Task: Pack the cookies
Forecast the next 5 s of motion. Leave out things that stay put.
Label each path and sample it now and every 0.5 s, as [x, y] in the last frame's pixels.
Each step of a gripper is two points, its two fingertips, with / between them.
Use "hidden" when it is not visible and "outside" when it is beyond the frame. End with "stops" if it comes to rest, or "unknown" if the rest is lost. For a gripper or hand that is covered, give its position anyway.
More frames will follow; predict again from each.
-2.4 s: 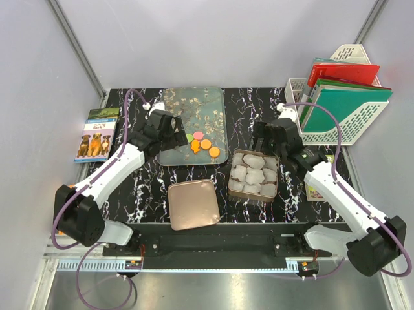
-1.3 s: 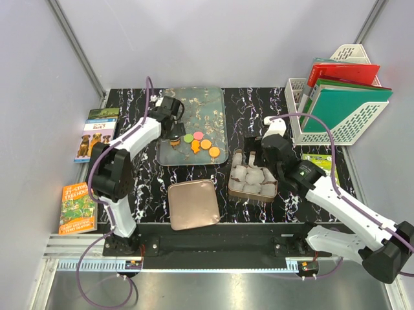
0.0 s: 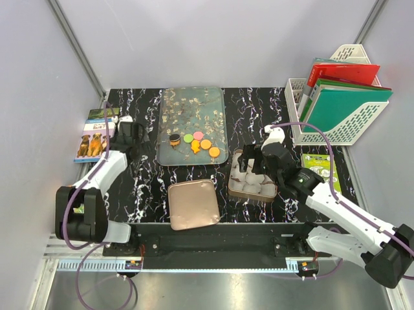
metal tongs: [134, 158] [134, 158] [134, 158] [134, 158] [134, 158] [134, 158] [136, 156] [136, 150] [137, 141] [158, 139] [172, 144]
robot's left gripper: [126, 157]/[146, 150] [130, 160]/[149, 153] [130, 159]/[148, 151] [124, 157]/[142, 150] [125, 162]/[143, 157] [130, 157]/[142, 153] [140, 156]/[140, 156] [133, 160]/[134, 160] [138, 142]/[139, 141] [161, 139]/[161, 139] [173, 144]/[174, 144]

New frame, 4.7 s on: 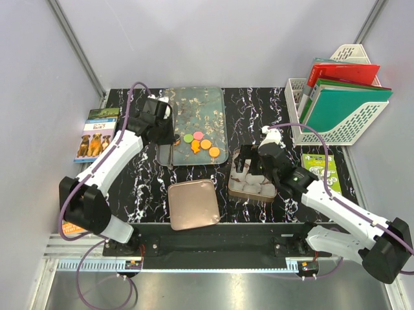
black sandwich cookie: [175, 138] [175, 138] [175, 138] [175, 138] [175, 138] [175, 138] hidden hidden hidden [201, 127] hidden
metal tongs: [172, 143] [173, 145] [171, 143] [169, 140] [167, 142] [167, 143] [169, 142] [170, 142] [171, 139] [197, 150] [227, 162]
robot's left gripper: [173, 141]/[174, 141] [173, 146]/[175, 146] [170, 147]/[176, 147] [167, 147]/[174, 147] [161, 148]/[170, 148] [160, 149]/[170, 149] [162, 150]/[173, 150] [164, 151]/[172, 151] [156, 143]/[164, 142] [197, 149]/[204, 151] [225, 163]/[231, 167]
robot's right gripper: [236, 160]/[257, 160] [236, 160]/[258, 160] [236, 161]/[258, 161] [237, 163]/[259, 163] [237, 163]/[259, 164] [237, 164]/[259, 164] [238, 165]/[259, 165] [238, 165]/[259, 165] [238, 165]/[259, 165] [245, 157]/[268, 158] [256, 151]/[280, 154]

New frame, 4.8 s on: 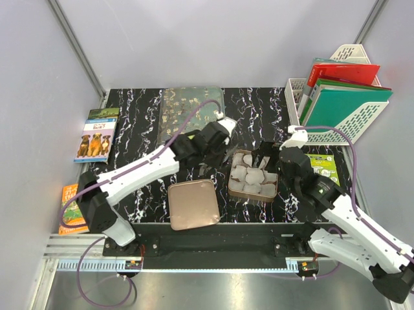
orange flower-shaped cookie: hidden [174, 143] [174, 143] [174, 143] [174, 143] [174, 143] hidden hidden hidden hidden [189, 128]
metal tongs: [220, 160] [236, 165] [237, 167] [237, 169] [237, 169] [231, 164] [201, 147] [171, 145] [171, 151] [176, 149] [181, 148]
robot's left gripper: [215, 157]/[222, 161] [233, 163]/[239, 167] [235, 164]/[241, 168] [235, 166]/[241, 170] [232, 168]/[239, 173] [230, 164]/[240, 171] [199, 145]/[209, 147] [164, 147]/[175, 147] [163, 156]/[175, 156] [164, 158]/[173, 157] [166, 153]/[173, 153]

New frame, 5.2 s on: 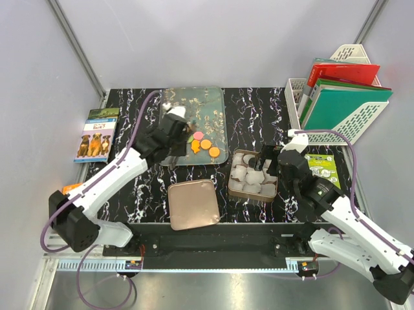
orange flower-shaped cookie: [189, 128] [245, 157] [255, 172] [254, 176] [252, 181] stops
metal tongs: [182, 147] [228, 170] [238, 182] [236, 180] [224, 170] [178, 141] [184, 146] [200, 158] [205, 162] stops
robot's left gripper: [178, 147]/[185, 148] [224, 169]/[230, 173] [234, 181]/[239, 186] [232, 180]/[239, 186] [221, 168]/[230, 174] [172, 143]/[182, 144] [178, 151]/[186, 151] [201, 163]/[210, 165] [200, 165]/[210, 167] stops

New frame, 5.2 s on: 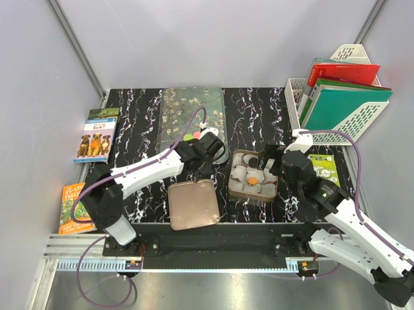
round orange cookie: hidden [231, 133] [244, 160] [253, 177] stops
metal tongs: [206, 163] [217, 153] [231, 172] [240, 186] [240, 186] [233, 180] [209, 165] [192, 155] [206, 160] [228, 167] [239, 177]
robot's left gripper: [201, 166]/[207, 167] [212, 154]/[218, 156] [232, 176]/[238, 180] [236, 183]/[241, 186] [235, 182]/[243, 188] [232, 180]/[242, 186] [192, 155]/[204, 157] [181, 157]/[192, 159] [209, 155]/[219, 159] [224, 162]/[233, 167] [235, 177]/[243, 184]
robot's right gripper: [260, 154]/[284, 157] [260, 154]/[284, 157] [260, 153]/[284, 156] [261, 153]/[285, 156] [261, 153]/[285, 156] [261, 153]/[285, 156] [261, 153]/[285, 156] [260, 153]/[284, 157] [257, 154]/[281, 156] [268, 136]/[294, 142] [271, 136]/[297, 143]

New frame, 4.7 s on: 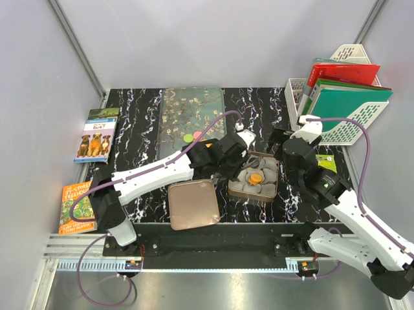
round orange cookie: [256, 178] [256, 178] [256, 178] [256, 178] [255, 176] [252, 167] hidden hidden [245, 176] stops
metal tongs: [235, 170] [241, 181] [240, 185] [240, 186] [239, 186] [233, 179] [221, 183] [221, 184] [222, 182] [223, 179] [220, 173]
robot's left gripper: [229, 168]/[238, 174] [234, 179]/[242, 186] [233, 183]/[241, 190] [232, 185]/[240, 191] [233, 186]/[239, 192] [229, 178]/[235, 183] [216, 180]/[223, 185] [216, 180]/[223, 185] [215, 180]/[224, 186] [212, 173]/[221, 178] [221, 177]/[229, 182]

